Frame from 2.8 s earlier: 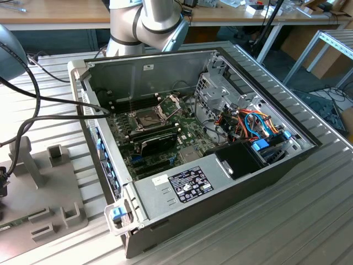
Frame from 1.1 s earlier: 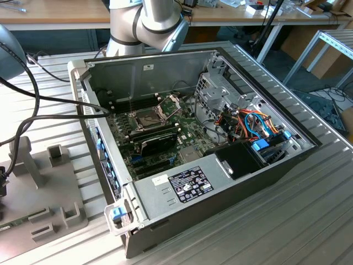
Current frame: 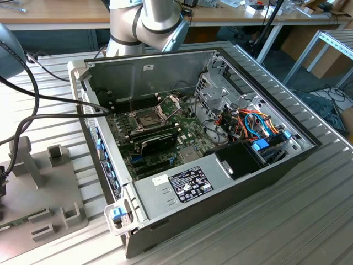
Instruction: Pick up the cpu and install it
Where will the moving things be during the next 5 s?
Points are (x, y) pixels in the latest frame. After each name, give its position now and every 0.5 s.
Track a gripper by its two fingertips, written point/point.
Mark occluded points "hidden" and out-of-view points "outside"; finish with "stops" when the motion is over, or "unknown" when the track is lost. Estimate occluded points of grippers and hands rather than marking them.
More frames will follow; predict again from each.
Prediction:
gripper: (0, 204)/outside (0, 204)/outside outside outside outside outside outside outside outside outside outside

